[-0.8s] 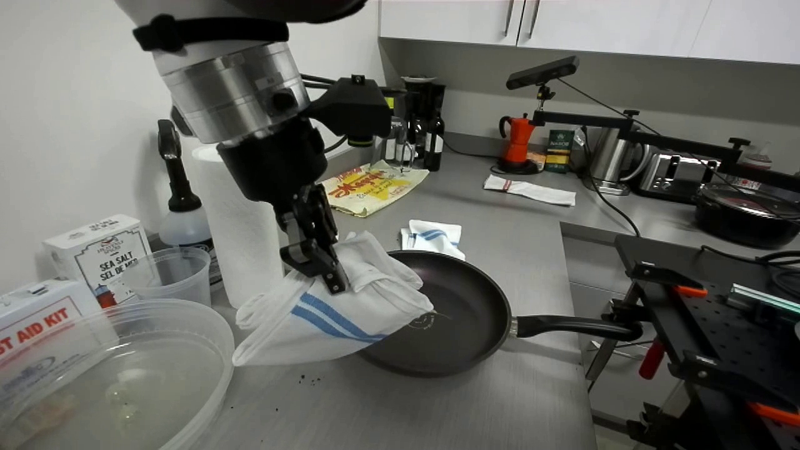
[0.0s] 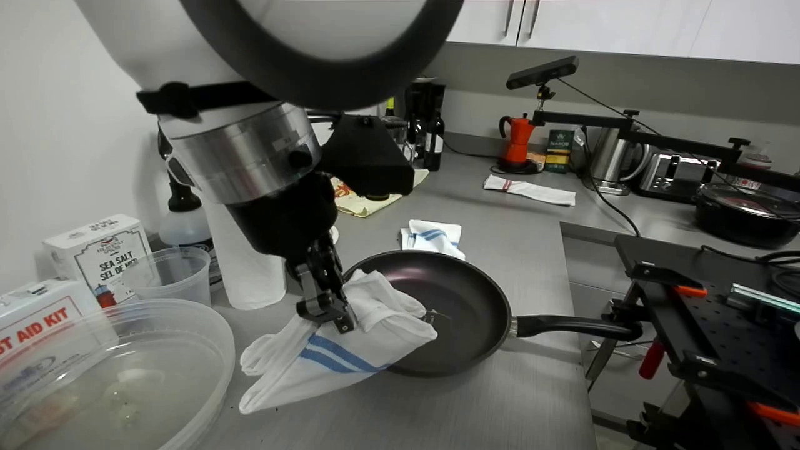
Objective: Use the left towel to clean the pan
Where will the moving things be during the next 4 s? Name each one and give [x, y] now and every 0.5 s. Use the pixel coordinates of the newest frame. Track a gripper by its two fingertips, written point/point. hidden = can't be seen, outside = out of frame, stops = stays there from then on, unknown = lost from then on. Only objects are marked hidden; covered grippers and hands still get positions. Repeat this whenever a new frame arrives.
white towel with blue stripes: [341, 340] [337, 361] [340, 389] [342, 407] [355, 424] [364, 430] stops
gripper: [347, 315]/[348, 325] [345, 335]/[347, 345] [351, 367]/[353, 378] [350, 393]/[352, 405] [350, 382]/[357, 417] [343, 352]/[355, 423] [348, 286]/[361, 332] [384, 191]/[396, 207] [399, 147]/[420, 154]

